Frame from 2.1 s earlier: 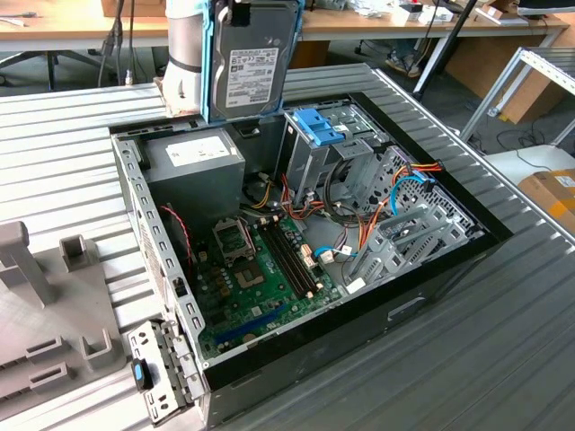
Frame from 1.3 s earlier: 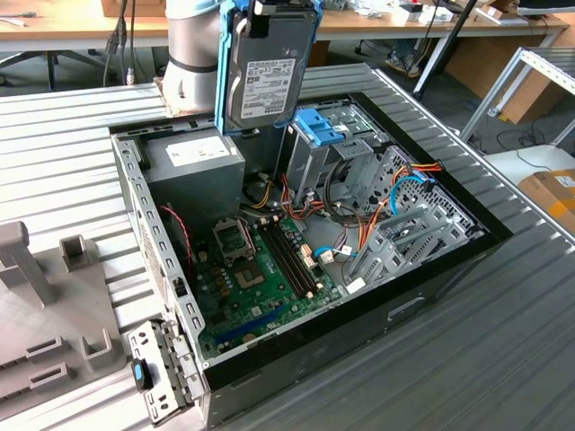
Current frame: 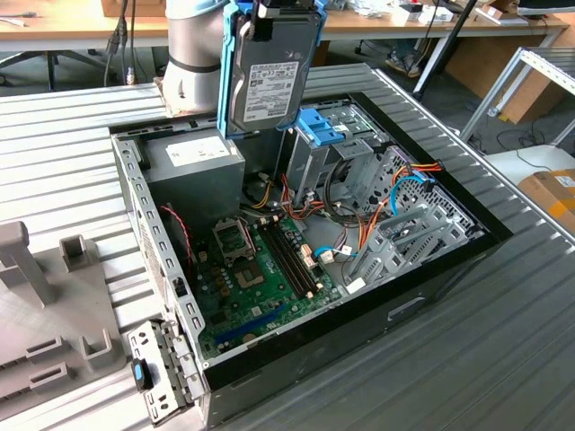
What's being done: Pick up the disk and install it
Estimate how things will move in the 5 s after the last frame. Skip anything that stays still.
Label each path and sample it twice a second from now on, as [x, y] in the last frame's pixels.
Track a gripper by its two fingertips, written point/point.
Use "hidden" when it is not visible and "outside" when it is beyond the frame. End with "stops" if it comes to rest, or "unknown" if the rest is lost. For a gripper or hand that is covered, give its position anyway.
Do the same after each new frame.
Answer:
hard disk in blue caddy: [270, 72] [272, 74] [274, 75] [276, 77] [279, 79] [281, 82] [284, 85] [286, 88] [289, 91] [293, 94] [299, 95]
gripper: [248, 27]/[259, 40] [249, 28]/[261, 42] [251, 30]/[262, 43] [253, 32]/[265, 45] [255, 34]/[267, 48] [258, 37]/[270, 51] [261, 40]/[274, 54] [263, 42]/[276, 57] [267, 46]/[280, 61] [270, 49]/[283, 64] [278, 49]/[291, 64]

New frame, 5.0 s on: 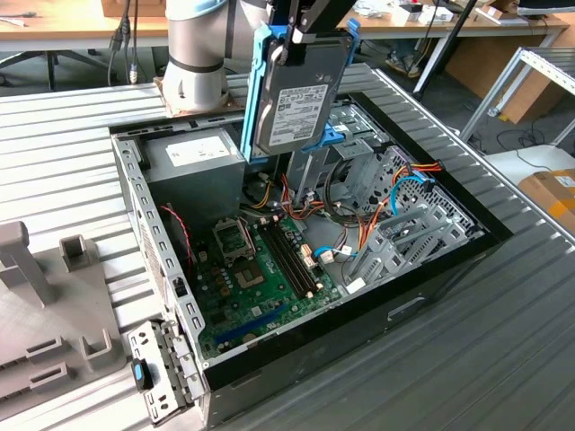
hard disk in blue caddy: [299, 95] [316, 98] [328, 101] [333, 103] [338, 106] [343, 109] [349, 113] [356, 118] [362, 122] [367, 124] [369, 125]
gripper: [278, 49]/[291, 64] [292, 50]/[305, 64] [312, 56]/[326, 70] [320, 60]/[334, 74] [327, 64]/[342, 79] [329, 65]/[344, 80] [334, 68]/[350, 84] [344, 73]/[360, 89] [346, 74]/[362, 90] [354, 79]/[370, 96] [354, 80]/[371, 96]

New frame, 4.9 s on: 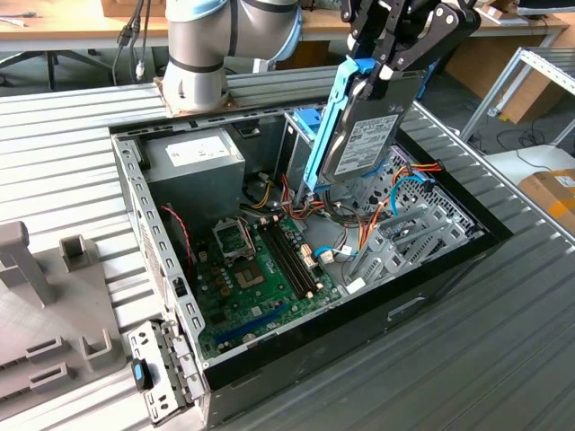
hard disk in blue caddy: [368, 125] [372, 124] [378, 125] [386, 129] [393, 133] [399, 137] [402, 139] [410, 147] [413, 151] [414, 152] [416, 154]
gripper: [354, 80]/[371, 96] [357, 79]/[374, 95] [365, 78]/[381, 94] [365, 78]/[382, 94] [383, 83]/[400, 99] [394, 93]/[411, 110] [394, 93]/[412, 110] [399, 98]/[418, 115] [408, 106]/[427, 124] stops

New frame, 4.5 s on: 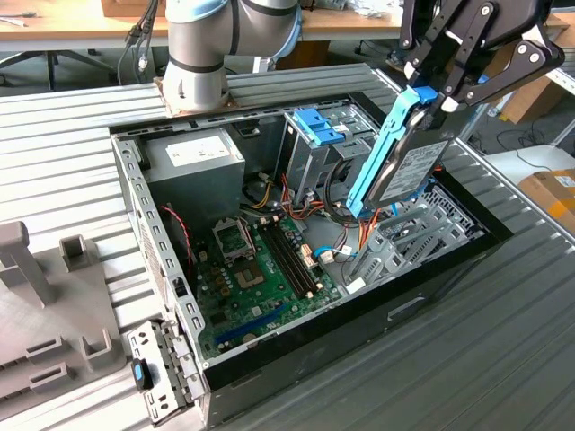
hard disk in blue caddy: [414, 152] [416, 154] [418, 157] [427, 160] [444, 164] [449, 168] [451, 173] [455, 176] [449, 170] stops
gripper: [409, 106]/[428, 124] [409, 106]/[428, 124] [413, 110]/[432, 128] [420, 113]/[439, 131] [449, 120]/[468, 137] [450, 124]/[470, 142] [456, 130]/[477, 149] [459, 131]/[480, 150] [451, 126]/[471, 144] stops

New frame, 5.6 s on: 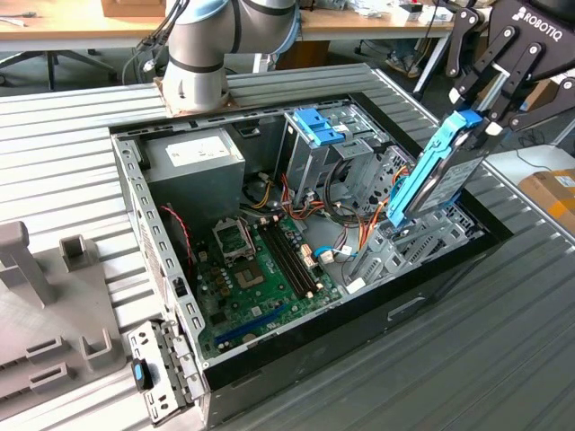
hard disk in blue caddy: [450, 169] [448, 173] [446, 176] [445, 180] [443, 181] [442, 183] [440, 186] [438, 189] [432, 199] [429, 205] [425, 209]
gripper: [452, 126]/[470, 143] [448, 131]/[467, 148] [448, 133]/[467, 150] [446, 138]/[464, 155] [445, 139]/[463, 156] [444, 141]/[462, 158] [442, 145]/[460, 162] [440, 150]/[457, 167] [434, 163]/[450, 179] [431, 170]/[447, 186] [427, 175]/[443, 191]

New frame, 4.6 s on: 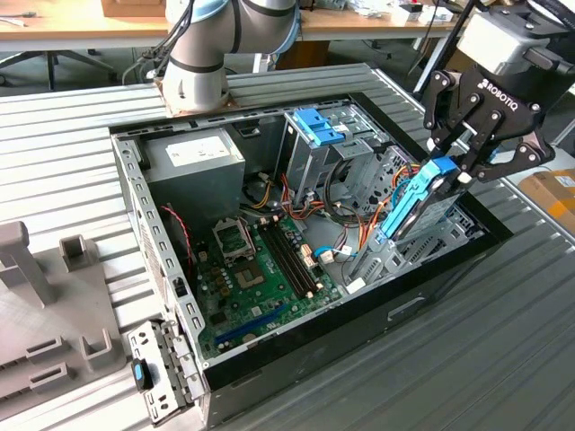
hard disk in blue caddy: [429, 206] [425, 210] [421, 215] [417, 220] [415, 222] [405, 236] [394, 250] stops
gripper: [431, 170]/[447, 186] [426, 176]/[442, 193] [422, 182]/[438, 199] [419, 188]/[434, 204] stops

